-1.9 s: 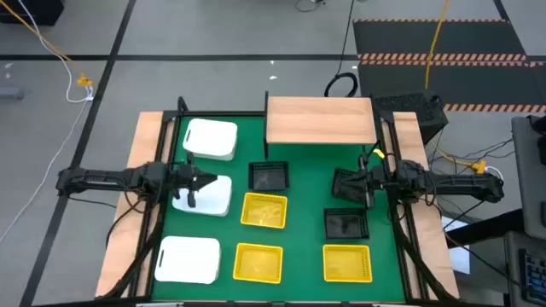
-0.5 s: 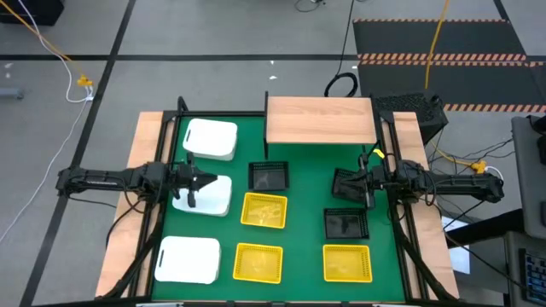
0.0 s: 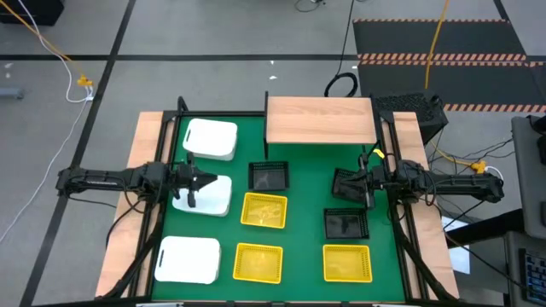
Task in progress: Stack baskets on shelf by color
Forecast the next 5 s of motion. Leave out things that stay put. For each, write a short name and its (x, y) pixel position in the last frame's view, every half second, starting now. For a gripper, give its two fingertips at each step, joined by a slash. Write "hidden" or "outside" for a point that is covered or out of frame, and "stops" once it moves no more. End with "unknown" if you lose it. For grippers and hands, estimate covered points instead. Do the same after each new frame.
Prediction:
black plastic basket: (353, 186) (353, 186) (353, 186) (353, 186) (353, 186) (353, 186) (343, 185) (336, 137) (350, 112) (355, 108) (356, 109)
robot's left gripper: (217, 177)/(218, 179) (217, 177)/(218, 179) (217, 177)/(218, 179) (216, 173)/(216, 175) (215, 170)/(215, 172) (208, 163)/(208, 165) (200, 146)/(200, 148) (198, 132)/(199, 134) (208, 129)/(209, 131) stops
robot's right gripper: (338, 184)/(338, 184) (339, 183)/(339, 183) (332, 170)/(333, 167) (338, 169)/(342, 162) (342, 173)/(345, 167) (343, 173)/(345, 168) (341, 171)/(341, 171) (333, 119)/(334, 119) (363, 101)/(363, 101) (366, 99)/(368, 99) (370, 90)/(377, 88)

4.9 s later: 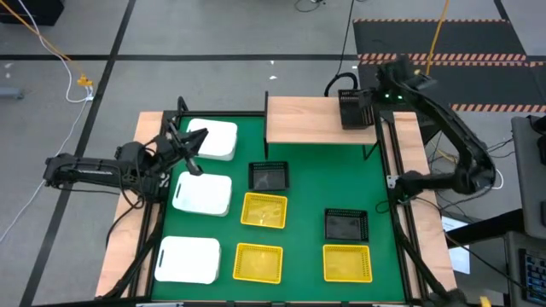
black plastic basket: (346, 225) (346, 225) (346, 225) (346, 225) (346, 225) (343, 226) (339, 199) (344, 129) (353, 87) (355, 99) (355, 101)
robot's right gripper: (367, 95)/(374, 94) (353, 136)/(355, 132) (334, 183)/(335, 179) (340, 209)/(340, 204) (337, 213)/(337, 204) (340, 210)/(340, 208) (323, 201)/(323, 201) (346, 101)/(347, 101) (367, 80)/(368, 80) (370, 92)/(370, 92) (370, 93)/(371, 93)

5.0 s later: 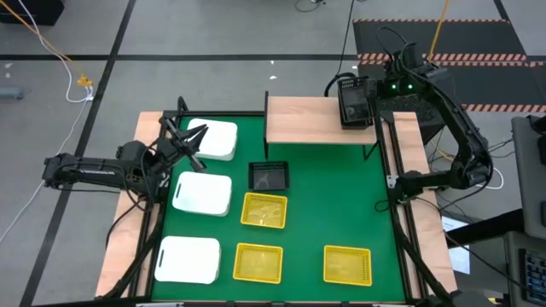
black plastic basket: (269, 176) (269, 176) (269, 176) (269, 176) (269, 176) (269, 176) (267, 173) (279, 157) (317, 129) (354, 101) (356, 104)
robot's right gripper: (370, 93)/(371, 93) (365, 91)/(372, 90) (321, 118)/(324, 112) (289, 189)/(286, 183) (290, 188)/(285, 184) (289, 181)/(284, 179) (287, 182)/(287, 182) (285, 164)/(285, 164) (344, 110)/(344, 110) (352, 117)/(352, 117) (355, 120)/(355, 120)

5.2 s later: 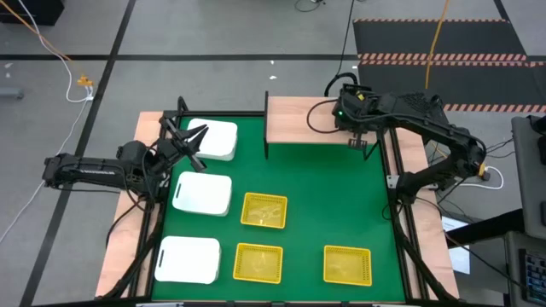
yellow plastic basket: (347, 265) (347, 265) (347, 265) (347, 265) (347, 265) (336, 262) (309, 254) (300, 233) (311, 219) (316, 214) (311, 213)
robot's right gripper: (355, 121)/(355, 120) (353, 116)/(356, 108) (322, 150)/(324, 142) (319, 223)/(317, 215) (329, 253)/(324, 246) (326, 254)/(320, 249) (312, 228)/(312, 227) (313, 210)/(313, 210) (325, 196)/(325, 196) (331, 196)/(331, 195) (324, 194)/(324, 193)

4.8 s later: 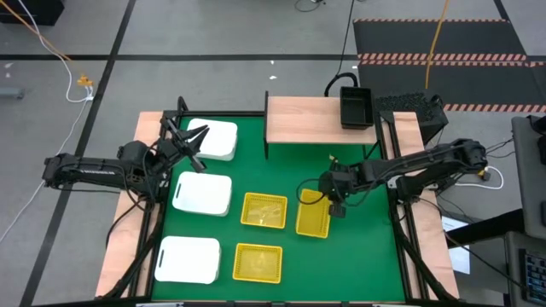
robot's right gripper: (325, 195)/(325, 194) (320, 196)/(320, 192) (314, 195)/(315, 186) (311, 201)/(313, 192) (311, 197)/(313, 188) (313, 200)/(315, 191) (311, 230)/(310, 222) (306, 239)/(307, 230) (303, 251)/(305, 241) (302, 236)/(304, 226) (304, 233)/(306, 225)

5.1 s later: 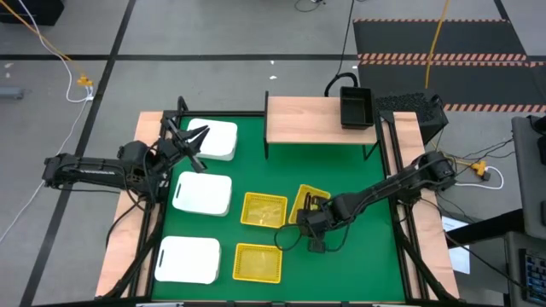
yellow plastic basket: (309, 208) (310, 216) (303, 155) (312, 140) (320, 125) (329, 109) (326, 109) stops
robot's right gripper: (307, 232)/(307, 227) (320, 225)/(320, 225) (319, 170)/(319, 170) (328, 119)/(328, 119) (326, 120)/(326, 120) (334, 125)/(334, 125) (330, 127)/(330, 126) (330, 125)/(332, 118) (317, 129)/(319, 120) (289, 194)/(287, 185) (290, 214)/(286, 208)

